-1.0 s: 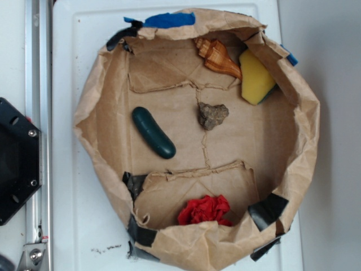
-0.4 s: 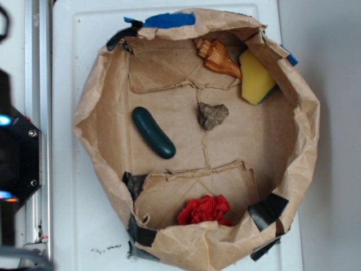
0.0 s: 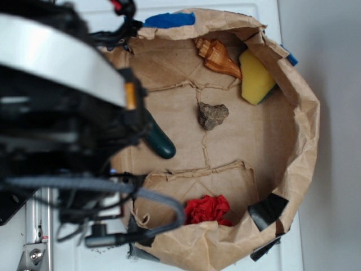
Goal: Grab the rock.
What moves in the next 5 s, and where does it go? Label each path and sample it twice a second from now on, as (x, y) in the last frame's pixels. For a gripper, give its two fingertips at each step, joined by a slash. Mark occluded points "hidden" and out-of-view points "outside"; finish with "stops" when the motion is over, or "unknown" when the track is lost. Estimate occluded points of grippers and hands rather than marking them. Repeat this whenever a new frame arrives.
black robot gripper: (106, 116)/(106, 173) (156, 131)/(156, 183) (187, 130)/(187, 179) (213, 125)/(213, 172) (223, 117)/(223, 164) (213, 98)/(214, 140) (221, 100)/(223, 140) (220, 94)/(222, 133) (214, 95)/(216, 130) (217, 103)/(219, 126) (214, 106)/(215, 127)

